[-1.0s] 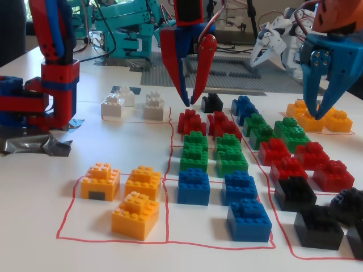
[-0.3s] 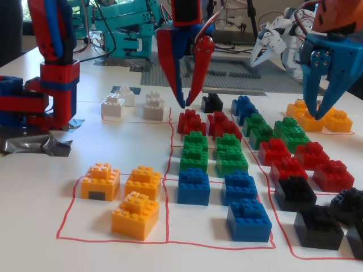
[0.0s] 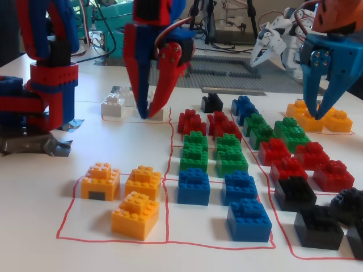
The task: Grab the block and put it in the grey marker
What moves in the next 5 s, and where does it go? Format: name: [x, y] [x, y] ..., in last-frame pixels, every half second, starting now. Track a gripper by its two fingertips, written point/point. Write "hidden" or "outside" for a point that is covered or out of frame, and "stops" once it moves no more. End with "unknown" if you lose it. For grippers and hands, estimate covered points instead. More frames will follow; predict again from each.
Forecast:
blue toy block: [193, 186] [193, 186] [193, 186] [193, 186] [193, 187] [192, 187] [192, 186] [192, 185] [190, 183] [189, 180] [194, 154]
left gripper: [143, 118]/[149, 117] [145, 133]/[174, 137] [146, 148]/[199, 158] [161, 161]/[216, 171] [170, 172]/[221, 183] [174, 172]/[222, 183] [168, 166]/[215, 180] [162, 167]/[210, 181] [165, 171]/[208, 184] [168, 176]/[206, 186] [174, 155]/[211, 163]

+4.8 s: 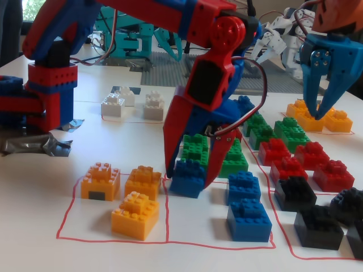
blue toy block: [188, 178] [200, 125] [201, 74] [183, 37] [139, 55] [135, 74] [129, 84] stops
left gripper: [169, 178]/[205, 188] [181, 129]/[218, 134] [184, 79]/[216, 78] [170, 41]/[193, 35] [126, 58]/[151, 55] [125, 78]/[146, 77] [119, 84]/[142, 83] [118, 75]/[150, 72] [124, 62]/[148, 58] [148, 48]/[153, 46] [179, 56]/[183, 54]
right gripper: [313, 116]/[318, 119] [313, 116]/[318, 119] [313, 116]/[318, 119] [313, 116]/[318, 119] [313, 116]/[318, 119] [313, 116]/[318, 119] [313, 116]/[318, 119] [313, 116]/[318, 119] [314, 117]/[320, 119] [314, 112]/[319, 114] [302, 90]/[306, 92]

